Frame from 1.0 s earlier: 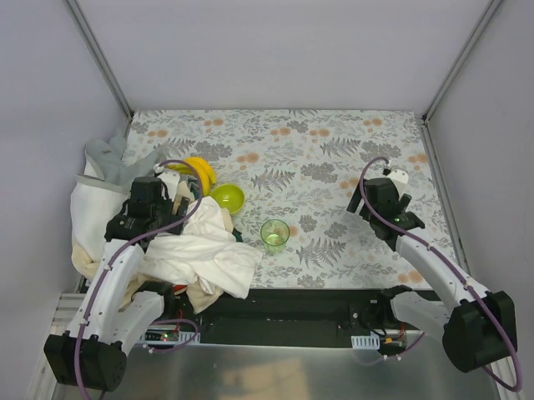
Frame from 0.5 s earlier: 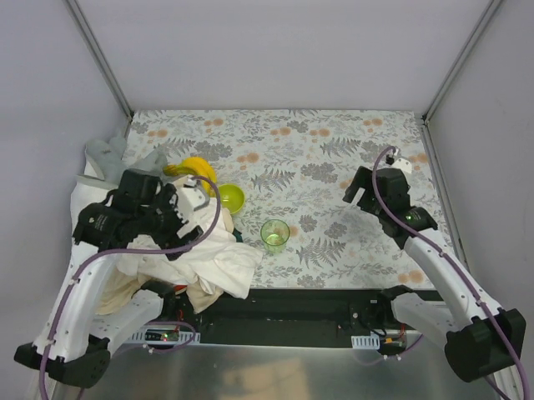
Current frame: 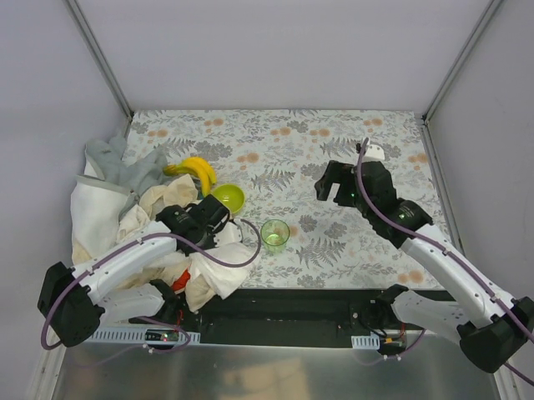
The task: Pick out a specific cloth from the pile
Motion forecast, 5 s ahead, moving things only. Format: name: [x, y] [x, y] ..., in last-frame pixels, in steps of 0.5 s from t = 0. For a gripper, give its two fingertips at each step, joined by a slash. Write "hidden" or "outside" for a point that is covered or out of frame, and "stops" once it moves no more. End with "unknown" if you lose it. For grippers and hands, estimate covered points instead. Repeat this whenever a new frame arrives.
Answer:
orange drawstring shorts: [177, 271] [177, 262] [174, 260] [176, 264] [178, 264] [192, 251] [245, 195] [331, 114] [389, 118] [406, 163] [406, 180]
white cloth: [200, 254] [177, 182] [140, 190] [139, 190] [139, 190] [140, 192] [145, 200] [151, 212] [149, 218] stops
cream cloth: [164, 245] [169, 235] [159, 233] [159, 233] [155, 235] [149, 238] [158, 241] [182, 242] stops
teal cloth: hidden [210, 227] [209, 213] [209, 212] [209, 220] [210, 230] [212, 231] [217, 232] stops
grey cloth: [125, 168] [123, 165] [136, 165] [136, 165] [136, 165] [135, 166] [131, 167] [127, 168] stops
left gripper: [221, 233]/[209, 247] [162, 167]/[151, 165] [116, 177]/[109, 173] [115, 182]/[107, 178] [114, 185]/[107, 181] [115, 187]/[107, 184] [128, 197]/[116, 205] [157, 208]/[138, 242] [174, 194]/[159, 229] [179, 192]/[163, 229] [180, 196]/[164, 232]
right gripper: [320, 198]/[340, 204] [247, 244]/[266, 260] [177, 273]/[194, 283] [168, 270]/[182, 279] [169, 260]/[176, 265] [183, 216]/[187, 220] [247, 113]/[251, 117] [358, 6]/[363, 10] [423, 26]/[428, 31] [426, 88]/[431, 93] [389, 148]/[400, 157]

